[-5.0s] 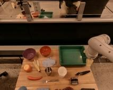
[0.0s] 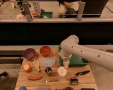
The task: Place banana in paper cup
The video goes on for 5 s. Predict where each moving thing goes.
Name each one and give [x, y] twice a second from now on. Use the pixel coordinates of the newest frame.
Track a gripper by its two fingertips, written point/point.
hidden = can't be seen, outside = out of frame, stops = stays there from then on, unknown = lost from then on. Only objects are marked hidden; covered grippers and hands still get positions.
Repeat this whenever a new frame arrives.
robot's right gripper: [65, 67]/[59, 55] [61, 67]/[55, 55] [57, 67]/[51, 55] [55, 65]/[50, 55] [53, 64]/[50, 58] [52, 63]/[51, 60] [53, 63]/[51, 60] [52, 68]/[46, 58] [53, 68]/[47, 56] [49, 68]/[43, 57] [42, 70]/[36, 59]

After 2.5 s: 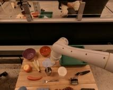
robot's right gripper: [52, 63]/[51, 60] [53, 63]/[51, 60] [52, 68]/[46, 58] [53, 68]/[47, 56] [49, 68]/[43, 57] [42, 70]/[36, 59] [36, 71]/[31, 60] [36, 71]/[31, 60] [36, 71]/[32, 61] [37, 71]/[33, 61] [38, 71]/[34, 61]

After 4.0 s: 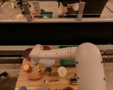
yellow banana bunch: [37, 65] [37, 65] [36, 65] [36, 65] [35, 65] [35, 64] [34, 64] [34, 63] [40, 62] [47, 61] [53, 61]
red-yellow apple: [28, 68] [28, 68] [28, 68] [28, 68] [28, 68] [28, 68] [26, 71] stops
robot's right gripper: [36, 71]/[32, 61] [37, 71]/[33, 61] [38, 71]/[34, 61] [38, 71]/[34, 62] [38, 71]/[34, 62] [38, 68]/[36, 64] [38, 66]/[37, 66] [38, 64]/[38, 64] [39, 61]/[39, 60] [47, 61]/[47, 60] [59, 64]/[59, 63]

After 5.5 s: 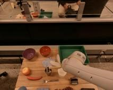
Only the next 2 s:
yellow banana bunch: [57, 62] [58, 64] [58, 65] [59, 65] [59, 65]
robot's right gripper: [63, 66]/[63, 65] [64, 68]/[64, 67] [65, 68]/[65, 67] [65, 73]/[63, 63] [66, 75]/[65, 60]

